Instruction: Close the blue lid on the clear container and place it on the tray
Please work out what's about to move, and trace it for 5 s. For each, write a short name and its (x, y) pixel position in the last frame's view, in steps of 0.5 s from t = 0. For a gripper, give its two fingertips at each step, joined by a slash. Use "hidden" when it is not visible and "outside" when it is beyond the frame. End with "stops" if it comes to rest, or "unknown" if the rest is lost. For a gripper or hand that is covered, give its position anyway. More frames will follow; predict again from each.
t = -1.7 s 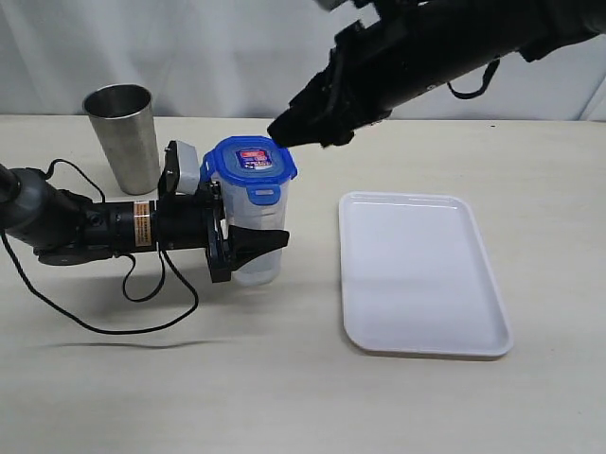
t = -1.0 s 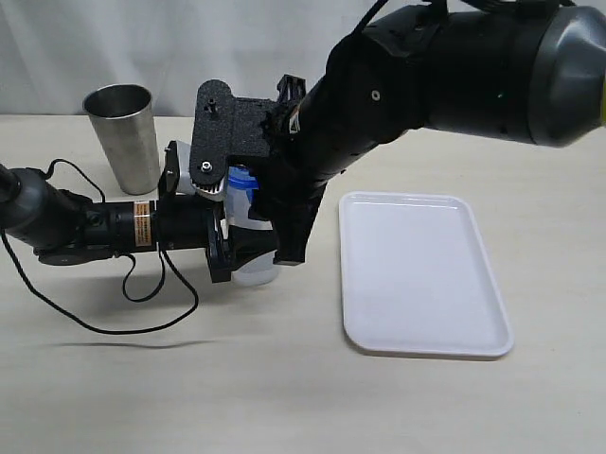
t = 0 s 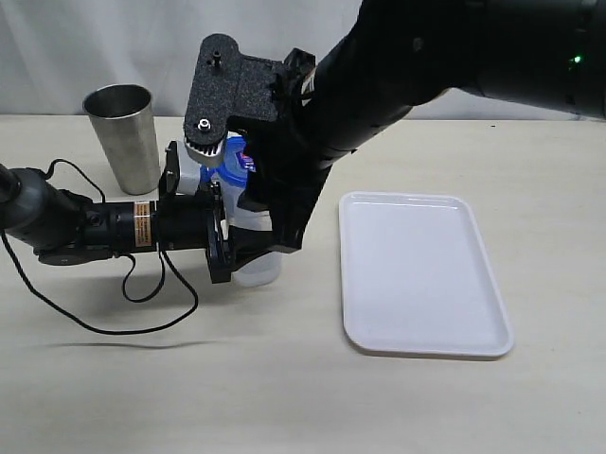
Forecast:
clear container with blue lid: (252, 208) (252, 208) (250, 203) (247, 199) (247, 200) (250, 206) (252, 210) (252, 209) (250, 205) (246, 199) (245, 196)
robot's left gripper: (278, 200)/(291, 238) (278, 200)/(291, 238) (275, 197)/(290, 234) (270, 193)/(286, 228) (270, 194)/(286, 229) (276, 200)/(289, 238) (279, 203)/(291, 241) (279, 202)/(291, 240) (277, 200)/(290, 238) (270, 195)/(286, 230) (269, 192)/(285, 226)
robot's right gripper: (246, 209)/(252, 157) (258, 213)/(259, 170) (259, 216)/(258, 176) (257, 221)/(255, 182) (256, 225)/(254, 184) (253, 235)/(255, 185) (251, 197)/(255, 156) (258, 212)/(259, 174) (259, 214)/(258, 187) (250, 215)/(248, 181) (239, 217)/(237, 181)

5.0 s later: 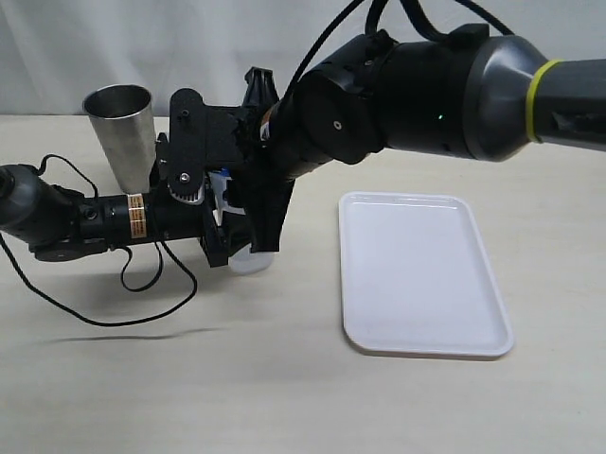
clear container with blue lid: (245, 196) (247, 200) (250, 205) (252, 209) (250, 206) (247, 200) (244, 197) (244, 197) (253, 211) stops
robot's left gripper: (269, 192)/(285, 226) (269, 194)/(285, 229) (276, 201)/(289, 239) (278, 203)/(290, 241) (277, 202)/(290, 238) (273, 199)/(287, 235) (268, 195)/(283, 230) (267, 193)/(283, 227) (281, 205)/(292, 244) stops
robot's right gripper: (239, 217)/(237, 181) (244, 225)/(245, 175) (263, 226)/(264, 174) (257, 203)/(259, 161) (265, 206)/(264, 176) (257, 214)/(253, 183) (253, 212)/(248, 183) (243, 208)/(238, 181) (222, 183)/(244, 146) (272, 161)/(306, 161) (267, 175)/(287, 175)

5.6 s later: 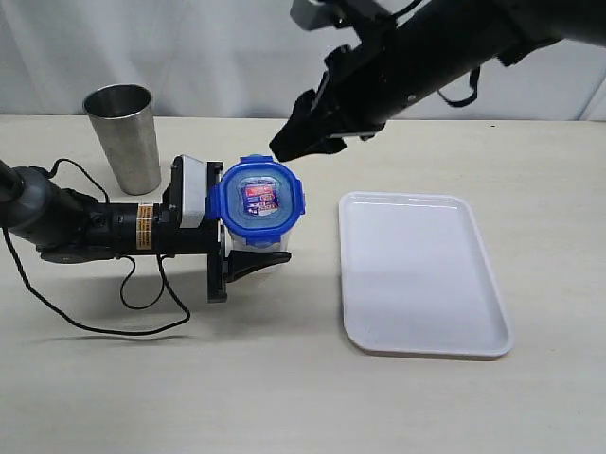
robot's left gripper: (287, 201)/(292, 255) (288, 204)/(292, 258) (289, 206)/(292, 261) stops
robot's right gripper: (273, 155)/(298, 138) (266, 170)/(285, 136) (254, 194)/(260, 157) (248, 204)/(248, 169) (243, 201)/(248, 175) (246, 210)/(251, 186) (246, 218)/(251, 194) (253, 223)/(262, 185) (276, 206)/(281, 164) (251, 190)/(256, 147) (255, 205)/(258, 172)

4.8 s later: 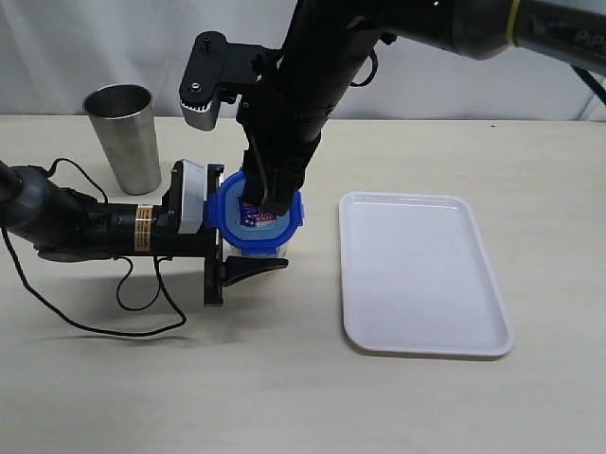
clear container with blue lid: (257, 218) (257, 221) (255, 221) (252, 226) (256, 220) (250, 208) (248, 205) (255, 206) (256, 210) (254, 214) (255, 216)
robot's left gripper: (288, 209)/(291, 263) (289, 210)/(291, 266) (289, 212)/(291, 267) (289, 214)/(289, 271) (288, 213)/(289, 269) (275, 199)/(286, 243) (274, 200)/(286, 243) (274, 199)/(285, 241) (270, 196)/(281, 238) (266, 210)/(276, 251) (266, 216)/(274, 257)
robot's right gripper: (251, 203)/(255, 165) (255, 209)/(259, 178) (250, 215)/(255, 189) (248, 227)/(254, 202) (258, 213)/(266, 188) (257, 144)/(273, 124) (249, 162)/(253, 159) (304, 156)/(307, 154) (313, 132)/(317, 130) (257, 161)/(277, 155) (281, 180)/(300, 172)

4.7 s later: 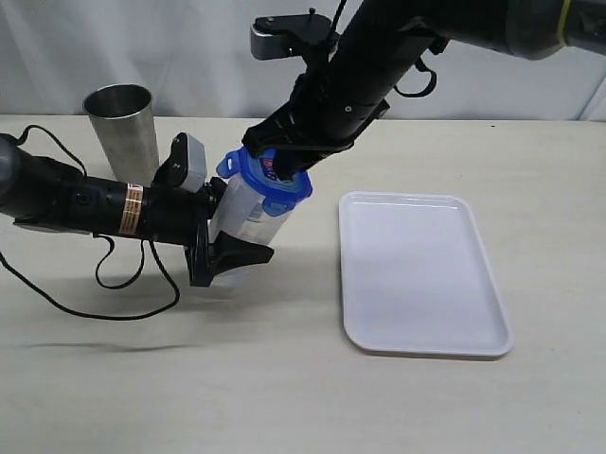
clear container with blue lid: (254, 216) (256, 216) (258, 211) (259, 211) (257, 212) (257, 212) (258, 213) (259, 203) (263, 194) (272, 198) (299, 190)
robot's left gripper: (268, 212)/(276, 253) (264, 216)/(272, 258) (268, 212)/(277, 253) (269, 212)/(278, 253) (266, 213)/(276, 253) (265, 211)/(276, 251) (266, 211)/(276, 251) (273, 201)/(283, 242) (280, 191)/(289, 233) (296, 197)/(305, 241) (321, 186)/(331, 232)
robot's right gripper: (274, 173)/(293, 166) (294, 191)/(312, 183) (272, 145)/(295, 138) (215, 150)/(256, 134) (220, 173)/(256, 155) (230, 183)/(252, 162) (230, 179)/(251, 157) (224, 128)/(245, 109) (313, 139)/(317, 137) (269, 164)/(273, 162) (342, 51)/(347, 48)

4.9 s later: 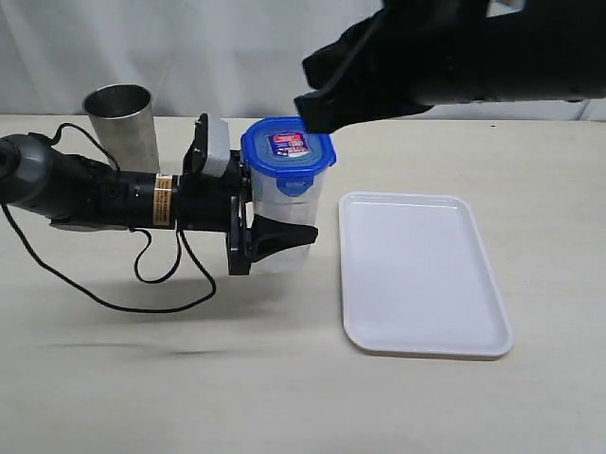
clear container with blue lid: (286, 192) (351, 183) (370, 183) (358, 169) (363, 171) (396, 169) (442, 163) (472, 167) (475, 188) (478, 208) (476, 220)
robot's left gripper: (312, 189)/(321, 234) (351, 175)/(358, 226) (369, 157)/(358, 209) (376, 147)/(340, 186) (386, 151)/(345, 185) (400, 165)/(370, 210) (448, 205)/(454, 264) (467, 153)/(500, 192) (484, 206)/(510, 249) (482, 202)/(513, 252) (469, 198)/(506, 252)
robot's right gripper: (312, 74)/(317, 71) (486, 63)/(492, 60) outside outside stops

